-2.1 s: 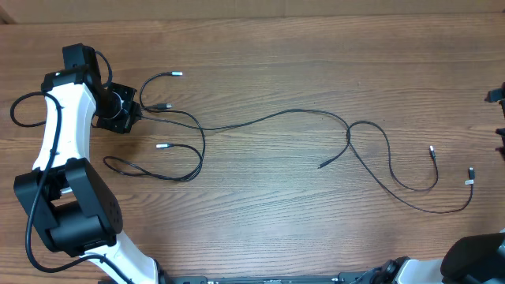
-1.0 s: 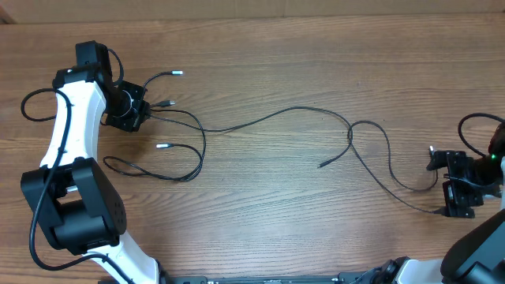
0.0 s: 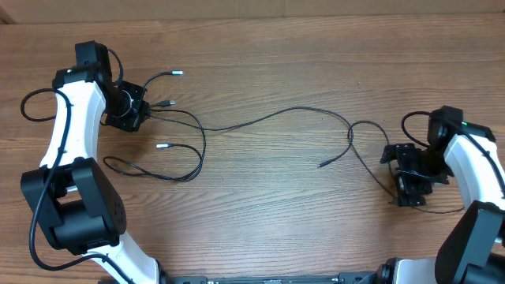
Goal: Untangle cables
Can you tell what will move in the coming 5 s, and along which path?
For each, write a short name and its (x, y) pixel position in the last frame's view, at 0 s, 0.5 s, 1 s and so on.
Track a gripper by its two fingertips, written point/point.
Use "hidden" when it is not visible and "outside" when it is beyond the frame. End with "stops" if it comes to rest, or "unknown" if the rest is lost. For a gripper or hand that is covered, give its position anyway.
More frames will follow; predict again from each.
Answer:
black cable with black plugs: (248, 122) (249, 122) (252, 109) (258, 83) (232, 79) (188, 70) (199, 75) (225, 84) (221, 92) (223, 93) (225, 95)
black cable with white tag: (406, 172) (406, 172) (406, 169) (406, 164) (425, 152) (450, 153) (455, 151) (456, 147) (456, 147) (455, 146) (481, 154)
robot's left gripper: (150, 116)/(150, 116) (151, 116)/(151, 116) (155, 115)/(155, 115) (179, 42)/(179, 42) (111, 18)/(111, 18) (90, 25)/(90, 25) (128, 26)/(127, 26) (172, 38)/(172, 38) (181, 66)/(181, 66) (192, 70)/(192, 70) (195, 80)/(195, 80)
robot's right gripper: (381, 166)/(390, 203) (377, 169)/(382, 204) (382, 179)/(386, 208) (386, 179)/(386, 179) (483, 137)/(483, 137) outside outside (461, 107)/(484, 141) (440, 133)/(449, 169) (413, 146)/(416, 163) (476, 158)/(476, 158)

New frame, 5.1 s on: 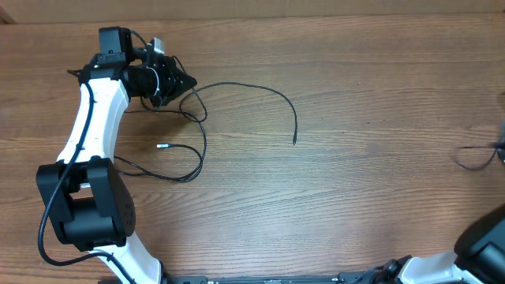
black cable with black plugs: (225, 95) (237, 98) (246, 102) (255, 106) (257, 104) (257, 102) (259, 102) (261, 106) (261, 111) stops
black cable with white tag: (488, 156) (501, 155) (501, 152) stops
robot's left gripper: (195, 82)/(196, 82) (219, 90)/(219, 89) (259, 104)/(259, 104) (278, 105)/(278, 105) (269, 64)/(269, 64) (259, 70)/(259, 70) (255, 98)/(267, 63) (256, 71)/(279, 45) (218, 79)/(244, 55) (198, 100)/(225, 77) (197, 100)/(225, 77)
robot's right gripper: outside outside outside outside (425, 63)/(452, 89) (387, 80)/(415, 102) (375, 87)/(403, 109) (365, 91)/(393, 112) (338, 90)/(367, 106) (299, 93)/(331, 93) (294, 101)/(325, 95)

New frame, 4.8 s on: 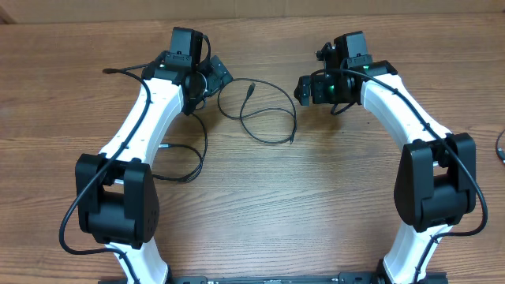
black cable with black plugs: (261, 111) (261, 111) (279, 107) (310, 99) (340, 91) (362, 85) (387, 74) (446, 68) (500, 77) (493, 81) (486, 85)
robot's right gripper: (297, 94)/(329, 93) (287, 127)/(313, 114) (289, 118)/(299, 110) (303, 123)/(303, 123) (368, 94)/(368, 94) (433, 91)/(433, 91) (414, 65)/(414, 65) outside outside (495, 54)/outside (468, 76)/(498, 94)

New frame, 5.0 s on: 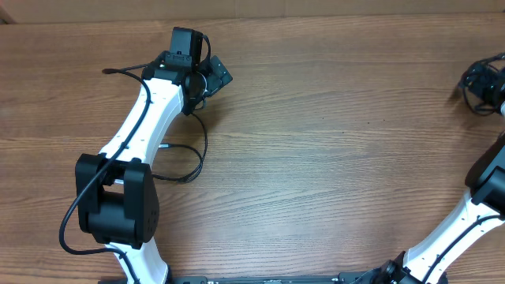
robot's left gripper: (196, 100)/(224, 77) (196, 100)/(224, 77) (196, 100)/(224, 77) (196, 100)/(224, 77) (196, 100)/(224, 77) (196, 100)/(224, 77) (179, 91)/(207, 67) (95, 108)/(122, 74) (90, 124)/(116, 88) stops
robot's right gripper: (468, 76)/(498, 94) (452, 61)/(472, 84) (458, 65)/(470, 95) (470, 106)/(495, 135) (463, 101)/(488, 128) (390, 75)/(419, 95) (324, 82)/(356, 91) (256, 105)/(287, 100) (199, 153)/(222, 129) (194, 164)/(215, 138) (198, 162)/(215, 141)

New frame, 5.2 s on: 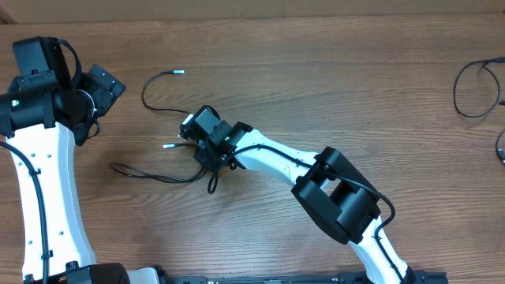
long black cable with silver plugs: (174, 145) (199, 147) (252, 89) (268, 83) (284, 78) (294, 74) stops
robot's right gripper: (205, 153)/(209, 149) (240, 135)/(240, 135) (339, 70)/(339, 70) (417, 59)/(417, 59) (418, 57)/(458, 62) (369, 54)/(404, 56) (262, 63)/(292, 54) (213, 80)/(242, 70) (206, 70)/(233, 66) (207, 80)/(230, 80) (194, 86)/(214, 85)

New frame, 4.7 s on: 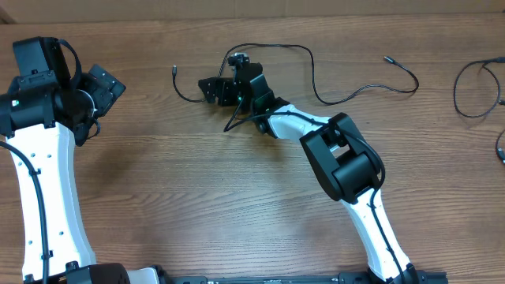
long black cable with silver plugs: (294, 74) (292, 74) (291, 73) (330, 71) (372, 70) (391, 77) (376, 69) stops
robot's right gripper: (202, 83)/(224, 82) (197, 84)/(214, 84) (213, 86)/(213, 86) (272, 55)/(272, 55) (381, 24)/(381, 24) (422, 47)/(424, 48) (381, 44)/(414, 55) (417, 30)/(458, 44) (424, 52)/(469, 67) (435, 97)/(488, 110) (428, 164)/(485, 173)

